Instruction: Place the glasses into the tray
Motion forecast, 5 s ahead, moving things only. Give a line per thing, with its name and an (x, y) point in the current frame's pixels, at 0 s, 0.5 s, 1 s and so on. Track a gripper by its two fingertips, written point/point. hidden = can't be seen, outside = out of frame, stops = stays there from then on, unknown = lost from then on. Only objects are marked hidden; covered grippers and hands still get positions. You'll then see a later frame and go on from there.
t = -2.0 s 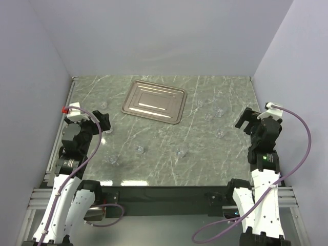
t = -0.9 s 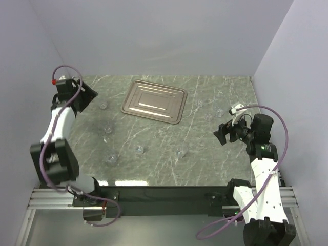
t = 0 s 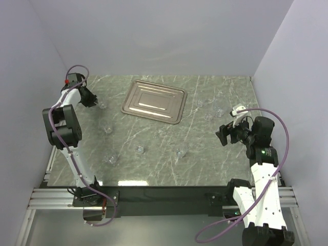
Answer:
clear glass: (102, 104) (101, 101) (114, 90) (131, 92) (136, 91) stops
clear glass: (180, 152) (180, 152) (180, 152) (180, 152) (180, 152) (180, 152) (180, 152) (180, 152) (180, 152) (179, 144) (162, 107)
robot's left gripper: (96, 104)/(97, 103) (97, 99)/(97, 99) (111, 88)/(111, 88) (129, 87)/(129, 87) (131, 89)/(135, 86) (124, 81)/(133, 75) (93, 100)/(109, 94) (82, 117)/(100, 111) stops
robot's right gripper: (216, 132)/(230, 124) (216, 133)/(230, 124) (217, 133)/(231, 124) (217, 133)/(231, 124) (217, 133)/(231, 124) (215, 134)/(229, 125) (199, 151)/(204, 135) (184, 147)/(189, 136) (182, 148)/(186, 140) (181, 140)/(181, 140) (165, 104)/(165, 104)

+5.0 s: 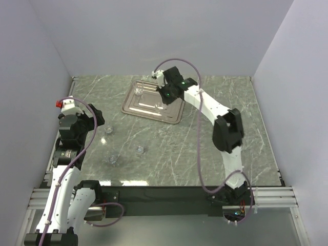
clear glass: (160, 105) (152, 95) (153, 98) stops
clear glass: (108, 129) (108, 129) (108, 129) (108, 129) (108, 129) (108, 129) (108, 129) (108, 128) (112, 118) (127, 102) (134, 99)
robot's left gripper: (82, 117)/(100, 111) (83, 117)/(101, 111) (83, 117)/(101, 111) (83, 118)/(101, 111) (87, 118)/(105, 112) (94, 126)/(108, 118) (97, 130)/(104, 125) (101, 128)/(102, 127) (106, 117)/(106, 116) (121, 98)/(122, 98) (128, 98)/(131, 97)
robot's right gripper: (164, 102)/(164, 102) (159, 93)/(159, 93) (159, 95)/(159, 95) (155, 96)/(164, 93) (166, 100)/(174, 91) (193, 126)/(201, 116) (205, 133)/(214, 123) stops

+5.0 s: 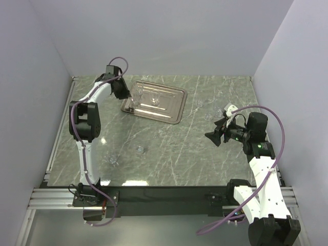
clear glass: (112, 158) (112, 158) (112, 158) (112, 158) (112, 158) (112, 158) (112, 152) (119, 125) (126, 109) (128, 105) (128, 105)
robot's left gripper: (128, 98)/(131, 96) (122, 96)/(132, 91) (106, 105)/(121, 98) (102, 133)/(114, 120) (105, 151)/(116, 136) (113, 153)/(120, 145) (115, 147)/(115, 147) (123, 120)/(123, 120) (128, 108)/(129, 108) (131, 105)/(131, 105) (127, 104)/(134, 103)

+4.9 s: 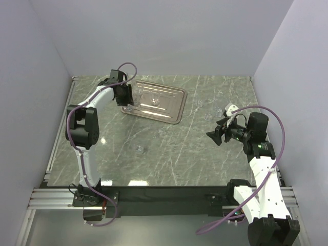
clear glass: hidden hidden hidden (220, 133) (220, 133) (220, 133) (220, 133) (220, 133) (208, 125) (181, 111) (151, 107)
robot's left gripper: (128, 105)/(134, 104) (119, 94)/(130, 92) (92, 113)/(111, 109) (91, 120)/(109, 116) stops
robot's right gripper: (207, 133)/(216, 122) (207, 132)/(217, 122) (215, 128)/(227, 122) (222, 126)/(228, 126) (224, 129)/(227, 129) (221, 126)/(225, 125) (216, 131)/(222, 129) (217, 131)/(218, 131) (205, 123)/(205, 123) (176, 110)/(176, 110) (150, 106)/(150, 106)

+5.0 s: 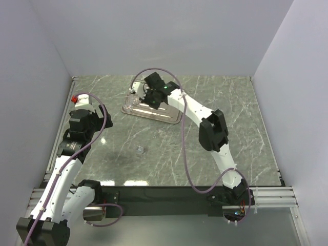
clear glass: (151, 107) hidden hidden (143, 106) (143, 106) (143, 106) (143, 106) (143, 106) (143, 106) (143, 106) hidden
clear glass: (139, 149) (139, 149) (139, 149) (139, 149) (139, 149) (139, 149) (139, 149) (138, 146) (138, 145) (139, 140) (154, 116)
robot's left gripper: (91, 119)/(109, 115) (91, 119)/(109, 115) (91, 118)/(109, 114) (88, 116)/(107, 112) (106, 120)/(122, 116) (128, 146)/(139, 140) (134, 149)/(143, 145) (130, 147)/(141, 142) (129, 143)/(137, 139) (134, 139)/(134, 138) (150, 113)/(150, 113)
robot's right gripper: (151, 106)/(151, 106) (140, 107)/(140, 107) (139, 109)/(140, 104) (141, 106)/(143, 98) (168, 123)/(171, 115) (203, 132)/(209, 126) (205, 129)/(211, 123) stops

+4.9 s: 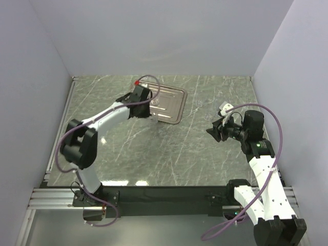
clear glass: (153, 117) (157, 111) (157, 108) stops
clear glass: (209, 117) (209, 117) (209, 117) (209, 117) (209, 117) (209, 117) (209, 117) (208, 117) (196, 119) (178, 111) (167, 106)
robot's left gripper: (148, 116)/(148, 116) (154, 108)/(154, 108) (150, 106)/(155, 106) (140, 93)/(151, 93) (108, 112)/(127, 112) (104, 116)/(123, 116) (102, 115)/(122, 114) (102, 115)/(122, 114) (101, 115)/(121, 114) (99, 115)/(119, 114) (98, 115)/(118, 113)
robot's right gripper: (207, 130)/(212, 123) (206, 130)/(212, 123) (206, 130)/(212, 124) (210, 128)/(216, 122) (213, 119)/(219, 116) (203, 114)/(208, 110) (204, 116)/(209, 112) (206, 116)/(206, 116) (193, 117)/(193, 117) (174, 98)/(174, 98) (165, 99)/(165, 99)

